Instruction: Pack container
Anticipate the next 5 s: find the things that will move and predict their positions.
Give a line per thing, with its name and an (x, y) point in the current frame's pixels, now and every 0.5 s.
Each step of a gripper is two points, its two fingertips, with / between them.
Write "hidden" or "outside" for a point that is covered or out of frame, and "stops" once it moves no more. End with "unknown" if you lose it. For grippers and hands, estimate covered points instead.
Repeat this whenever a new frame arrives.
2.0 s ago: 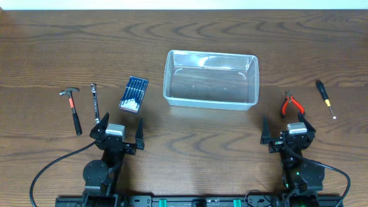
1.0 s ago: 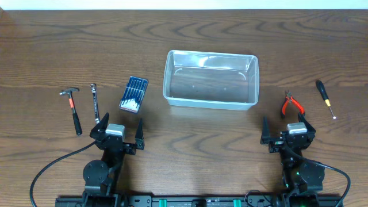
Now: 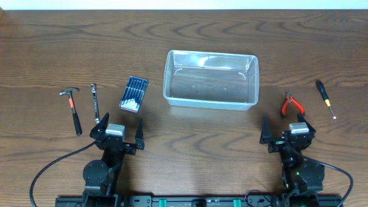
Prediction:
clear plastic container: (211, 80) (211, 80) (211, 80) (211, 80) (211, 80) (211, 80) (210, 80) (207, 80) (205, 81) stops
robot's left gripper: (110, 114)/(140, 119) (101, 124)/(132, 125) (97, 127)/(130, 126) (100, 127)/(132, 126) (100, 130)/(132, 129) (100, 130)/(132, 129) (100, 130)/(132, 129) (100, 130)/(132, 129) (100, 130)/(132, 129) (97, 121)/(130, 120) (107, 75)/(137, 80)
robot's right gripper: (264, 117)/(296, 113) (268, 110)/(301, 108) (268, 79)/(300, 78) (272, 77)/(272, 77) (267, 62)/(267, 62) (263, 66)/(263, 66) (256, 67)/(256, 67) (252, 66)/(252, 66) (250, 66)/(250, 66) (260, 67)/(287, 69) (295, 53)/(334, 57)

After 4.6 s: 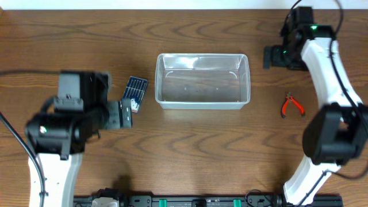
blue precision screwdriver set: (133, 94) (133, 94) (133, 94) (133, 94) (135, 95) (137, 95) (137, 95) (137, 95) (135, 95) (134, 95) (130, 76)
robot's left gripper: (94, 109)/(128, 109) (111, 75)/(139, 81) (111, 88)/(136, 94) (116, 86)/(139, 93) (119, 90)/(142, 97) (126, 92)/(148, 99) (126, 93)/(148, 100) (125, 94)/(146, 101) (126, 96)/(143, 102) (127, 97)/(141, 101) (122, 81)/(137, 87)
robot's right gripper: (267, 64)/(296, 66) (299, 54)/(340, 59) (300, 59)/(341, 64) (299, 59)/(340, 63) stops

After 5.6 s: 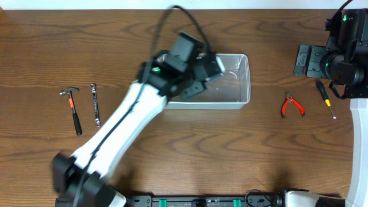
blue precision screwdriver set: (200, 75) (201, 92) (198, 94) stops
robot's left gripper: (193, 66)/(200, 84) (191, 85)/(196, 100) (191, 83)/(196, 101) (182, 76)/(191, 100) (87, 57)/(122, 68) (60, 84)/(91, 80) (81, 100)/(107, 97) (89, 110)/(114, 107) (88, 110)/(113, 108) (91, 112)/(111, 111) (97, 112)/(104, 112)

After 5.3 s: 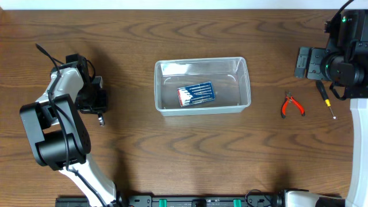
silver wrench: (97, 105) (98, 105) (111, 83) (193, 81) (191, 97) stops
robot's left gripper: (98, 112)/(103, 112) (100, 112)/(101, 112) (114, 85)/(114, 85) (188, 81)/(189, 82) (185, 98)/(186, 98) (172, 81)/(184, 103) (43, 54)/(82, 60) (42, 98)/(71, 92) (63, 103)/(88, 98) (62, 100)/(87, 96) (65, 102)/(89, 97)

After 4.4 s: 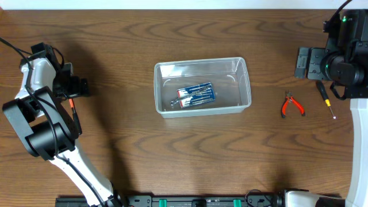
small hammer with orange and black handle: (72, 110) (72, 110) (74, 110) (78, 109) (78, 110) (81, 112) (115, 60) (178, 76) (185, 81) (186, 84) (187, 86)
robot's left gripper: (62, 100)/(87, 96) (64, 102)/(89, 97) (72, 102)/(85, 99) (76, 102)/(81, 101) (77, 102)/(78, 102) (80, 105)/(81, 105) (126, 45)/(127, 45) (189, 69)/(189, 70) (193, 77)/(193, 78) (198, 73)/(199, 73) (193, 71)/(201, 89)
robot's right gripper: (299, 60)/(340, 63) (299, 61)/(340, 62) (299, 61)/(340, 62) (299, 61)/(340, 62) (299, 61)/(340, 62) (299, 61)/(340, 62) (300, 57)/(341, 59) (335, 58)/outside (345, 62)/outside stops

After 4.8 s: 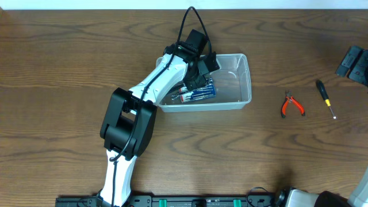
red-handled pliers: (292, 105) (292, 105) (292, 105) (292, 105) (292, 105) (292, 105) (292, 105) (292, 104) (290, 104) (287, 103) (288, 93)
robot's left gripper: (197, 79)/(197, 80) (188, 71)/(198, 93) (111, 40)/(141, 56) (45, 64)/(81, 62) (52, 63)/(87, 61) stops
robot's right gripper: (345, 62)/outside (344, 63)/outside (303, 73)/(343, 75) (279, 90)/(310, 92) (271, 95)/(299, 98) (269, 100)/(295, 103) (268, 103)/(294, 107) (271, 103)/(290, 106) (276, 104)/(285, 105) (279, 104)/(282, 105) (280, 105)/(282, 106)

